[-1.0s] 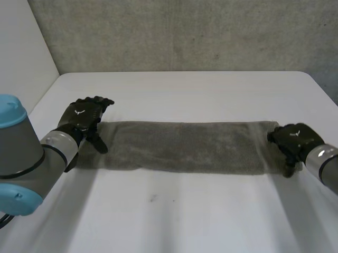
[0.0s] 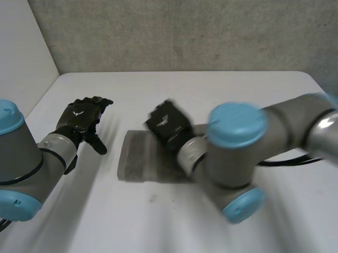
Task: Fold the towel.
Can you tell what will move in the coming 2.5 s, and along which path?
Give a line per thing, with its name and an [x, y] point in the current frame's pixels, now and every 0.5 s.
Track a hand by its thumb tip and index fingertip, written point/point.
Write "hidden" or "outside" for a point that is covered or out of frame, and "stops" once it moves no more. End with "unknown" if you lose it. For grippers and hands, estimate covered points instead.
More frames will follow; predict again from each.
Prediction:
gray towel: [176, 153] [177, 153] [178, 152] [164, 149] [156, 150] [154, 154]
left robot hand: [104, 152]/[112, 102] [114, 155]/[124, 104] [124, 158]/[135, 106] [108, 143]/[114, 89] [113, 145]/[118, 94] [132, 159]/[139, 113]
right robot hand: [162, 148]/[147, 126] [204, 160]/[189, 137] [247, 172]/[231, 148] [175, 159]/[158, 135] [158, 157]/[141, 128] [176, 162]/[161, 124]

